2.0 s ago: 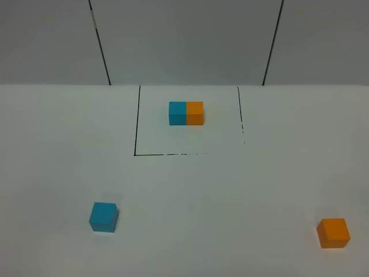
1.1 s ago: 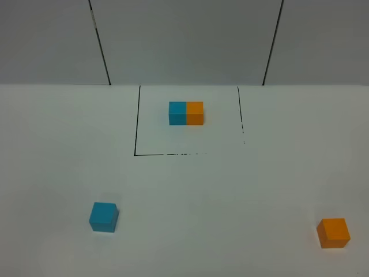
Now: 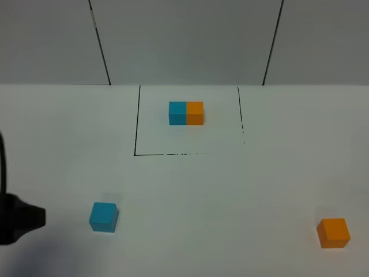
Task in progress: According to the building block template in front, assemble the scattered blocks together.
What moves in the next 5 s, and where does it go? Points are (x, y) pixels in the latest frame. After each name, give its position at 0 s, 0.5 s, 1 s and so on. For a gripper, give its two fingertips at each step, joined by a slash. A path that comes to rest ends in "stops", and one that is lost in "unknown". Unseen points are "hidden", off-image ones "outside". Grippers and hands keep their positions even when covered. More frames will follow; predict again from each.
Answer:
blue cube: (104, 217) (104, 217) (104, 217) (104, 217) (104, 217) (104, 217) (98, 216) (101, 209) (172, 170) (210, 170) (213, 188)
left gripper: (1, 222)/(43, 218) (50, 195)/(99, 196) (52, 212)/(104, 215) (73, 218)/(118, 221) (78, 217)/(122, 219) (79, 225)/(123, 227) (85, 224)/(110, 227) (87, 211)/(112, 221) (165, 171)/(177, 191) (208, 168)/(213, 190) (212, 184)/(212, 208)

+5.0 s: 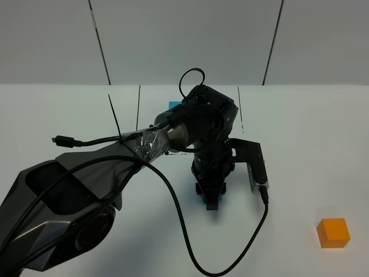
left gripper: (212, 184)/(212, 208) (211, 185)/(211, 209) (211, 178)/(212, 207) (208, 166)/(222, 181) (99, 138)/(132, 161) (16, 208)/(56, 219) (0, 227)/(33, 230) outside outside outside outside

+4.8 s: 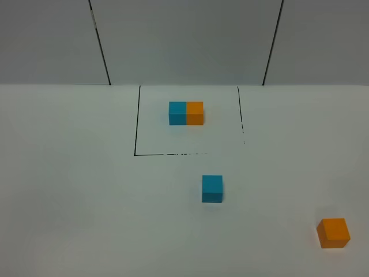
orange cube: (333, 233) (333, 233) (333, 233) (333, 233) (333, 233) (333, 233) (333, 233) (333, 233) (333, 233) (334, 233) (323, 200)
right gripper: outside outside outside outside outside (310, 226)/(366, 221) (305, 235)/(363, 231) (307, 241)/(363, 240) (304, 246)/(360, 245) (318, 246)/(349, 245) (310, 214)/(334, 210)

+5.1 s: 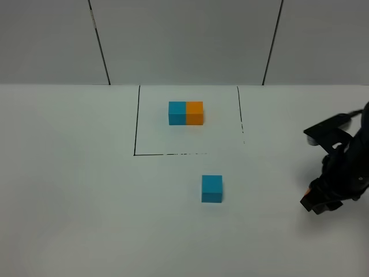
orange cube: (321, 194) (279, 177) (256, 180) (249, 187) (240, 189) (239, 189) (239, 189) (237, 189) (235, 189) stops
right gripper: (308, 208)/(331, 203) (284, 200)/(281, 178) (261, 199)/(258, 177) (254, 205)/(251, 183) (247, 211)/(244, 187) (246, 212)/(243, 187) (247, 212)/(243, 187) (245, 212)/(241, 187) (243, 212)/(239, 187) stops

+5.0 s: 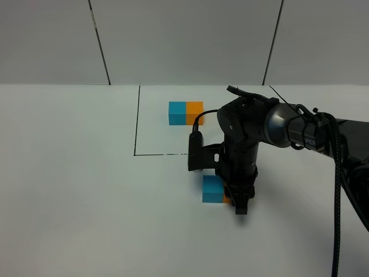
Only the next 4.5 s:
right gripper: (241, 212)/(237, 187) (239, 212)/(235, 187) (234, 211)/(233, 182) (233, 197)/(242, 173) outside outside outside outside outside outside

